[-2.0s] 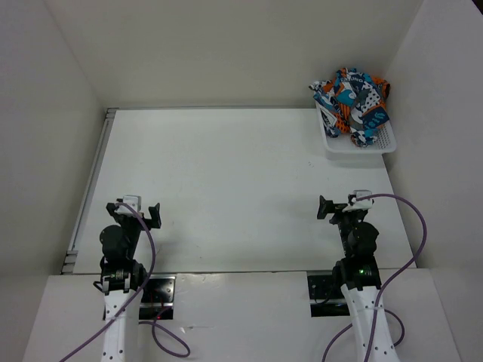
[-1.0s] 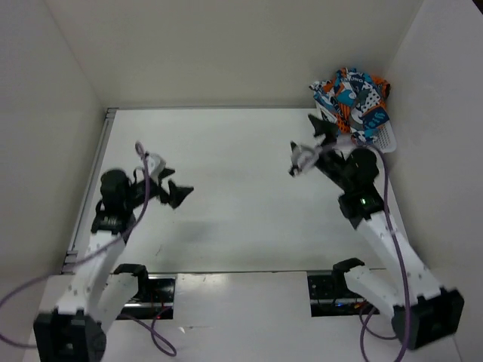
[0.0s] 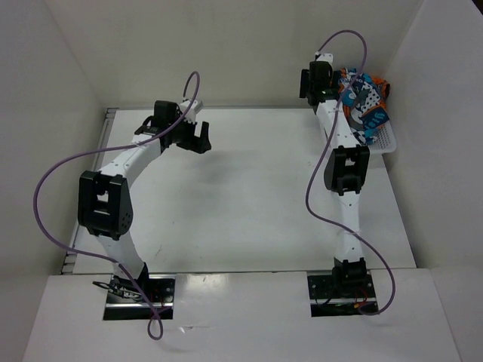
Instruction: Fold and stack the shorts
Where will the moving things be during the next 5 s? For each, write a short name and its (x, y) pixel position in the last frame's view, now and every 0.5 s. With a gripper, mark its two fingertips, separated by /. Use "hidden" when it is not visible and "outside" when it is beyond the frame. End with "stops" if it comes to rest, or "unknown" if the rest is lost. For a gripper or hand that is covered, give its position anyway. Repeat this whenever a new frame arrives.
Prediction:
blue and orange patterned shorts: (352, 104) (352, 104) (352, 104) (347, 102) (339, 98) (290, 88) (227, 152) (216, 186) (212, 176) (202, 155) (201, 152)
robot's left gripper: (192, 140)/(210, 147) (192, 142)/(210, 148) (192, 145)/(210, 151) (192, 146)/(210, 152) (188, 149)/(206, 156) (174, 146)/(194, 155) (149, 144)/(172, 150) (175, 186)/(194, 194) (178, 207)/(191, 213) (136, 138)/(158, 138) (177, 172)/(198, 180)
robot's right gripper: (308, 92)/(328, 93) (307, 96)/(325, 98) (318, 99)/(320, 100) (321, 93)/(321, 93) (320, 67)/(320, 67) outside (224, 59)/(232, 60) (246, 140)/(271, 137) (248, 140)/(272, 137) (247, 138)/(271, 136) (249, 119)/(270, 122)

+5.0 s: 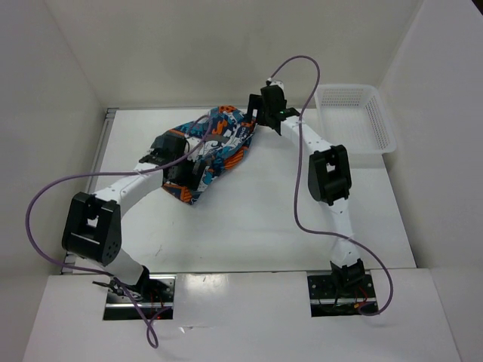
blue and orange patterned shorts: (201, 152) (201, 152) (201, 150) (207, 140) (235, 83) (221, 165) (218, 194) (209, 161) (220, 97) (233, 166) (234, 177)
robot's left gripper: (177, 177)/(198, 185) (180, 196)/(196, 203) (186, 196)/(186, 196) (152, 108)/(152, 108) (128, 95)/(128, 95) (137, 160)/(137, 160) (155, 192)/(155, 192) (148, 113)/(148, 113) (128, 100)/(128, 100) (158, 201)/(158, 201) (150, 219)/(167, 225)
robot's right gripper: (248, 118)/(269, 121) (246, 118)/(264, 123) (255, 124)/(255, 124) (262, 86)/(262, 86) (287, 56)/(287, 56) (274, 176)/(274, 176) (286, 200)/(286, 200) (271, 105)/(271, 105) (278, 93)/(278, 93) (286, 192)/(286, 192) (294, 224)/(296, 208)

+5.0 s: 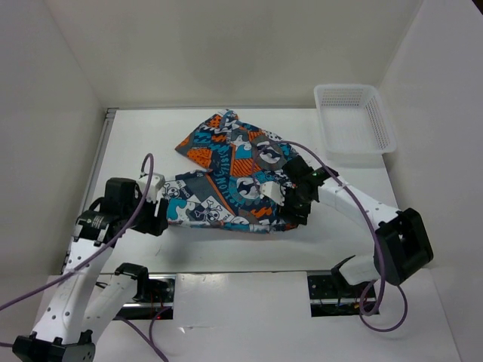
blue and orange patterned shorts: (234, 178) (229, 191) (229, 192) (229, 192) (229, 192) (228, 192) (227, 193) (226, 193) (225, 194) stops
robot's left gripper: (150, 219)/(167, 225) (153, 198)/(170, 203) (159, 193)/(174, 197) (165, 180)/(179, 183) (181, 142)/(195, 146) (183, 151)/(192, 153) (178, 165)/(188, 167) (182, 121)/(198, 125) (193, 108)/(212, 112) (194, 117)/(213, 122) (207, 126)/(207, 126)
robot's right gripper: (294, 224)/(296, 208) (279, 192)/(283, 179) (277, 223)/(277, 223) (259, 198)/(259, 196) (265, 138)/(267, 137) (277, 139)/(286, 136) (279, 144)/(295, 140) (283, 152)/(284, 152) (270, 154)/(270, 154) (264, 155)/(264, 155) (263, 156)/(263, 156)

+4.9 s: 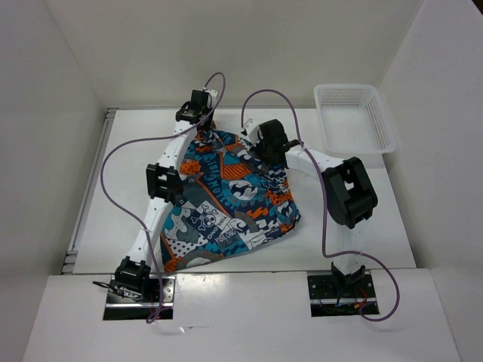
blue and orange patterned shorts: (223, 197) (222, 197) (218, 201) (217, 208) (217, 208) (217, 208) (216, 209) (216, 212) (216, 217) (215, 218) (211, 187)
robot's left gripper: (206, 126)/(207, 126) (200, 115)/(200, 115) (179, 123)/(179, 123) (171, 189)/(177, 192) (150, 208)/(168, 214) (162, 209)/(171, 212) (164, 203)/(164, 203) (164, 223)/(164, 223) (160, 235)/(172, 244) (165, 220)/(174, 226) (156, 200)/(166, 204)
robot's right gripper: (263, 156)/(263, 156) (268, 147)/(268, 147) (268, 145)/(268, 145) (268, 181)/(268, 181) (279, 206)/(279, 196) (284, 209)/(284, 194) (282, 194)/(282, 194) (296, 181)/(296, 181) (279, 187)/(280, 181) (256, 201)/(256, 201) (246, 172)/(246, 172)

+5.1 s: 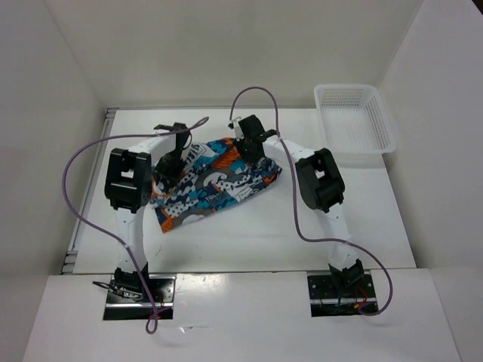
blue and orange patterned shorts: (210, 180) (216, 154) (216, 153) (216, 153) (216, 153) (214, 153) (215, 155) (217, 166) stops
robot's left gripper: (158, 185)/(168, 189) (159, 144)/(175, 148) (148, 158)/(164, 159) (159, 159)/(170, 159) (163, 162)/(163, 162) (160, 157)/(160, 157) (147, 143)/(147, 143) (161, 188)/(161, 188) (153, 184)/(162, 184) (164, 145)/(175, 146) (170, 143)/(179, 144)
robot's right gripper: (245, 160)/(245, 160) (241, 136)/(246, 133) (264, 140)/(271, 138) (262, 152)/(272, 149) (263, 156)/(272, 153) (265, 148)/(265, 148) (271, 144)/(271, 144) (282, 179)/(282, 179) (281, 184)/(290, 173) (278, 176)/(286, 168) (277, 182)/(287, 173)

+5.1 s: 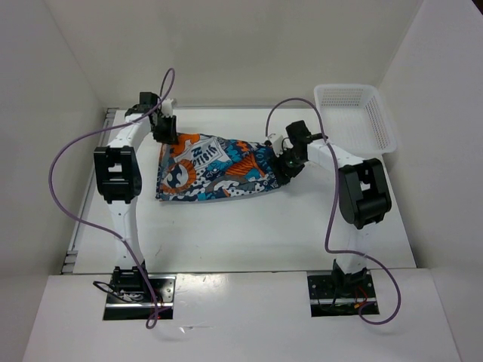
blue and orange patterned shorts: (217, 168) (218, 168) (217, 169) (217, 169) (218, 168) (218, 167) (218, 167) (218, 167) (217, 167) (217, 166) (232, 165)
robot's left gripper: (174, 143)/(178, 143) (166, 137)/(166, 137) (160, 139)/(172, 140) (151, 126)/(166, 128) (169, 177)/(179, 179) (162, 178)/(173, 180) (160, 172)/(173, 174) (154, 176)/(167, 178) (154, 180)/(167, 182) (153, 179)/(167, 181) (168, 176)/(181, 179)
robot's right gripper: (278, 184)/(287, 175) (285, 181)/(285, 181) (278, 182)/(289, 172) (268, 143)/(279, 135) (265, 160)/(265, 160) (267, 148)/(268, 148) (267, 151)/(284, 145) (273, 171)/(292, 172) (274, 176)/(282, 178) (281, 175)/(281, 175) (302, 152)/(302, 152)

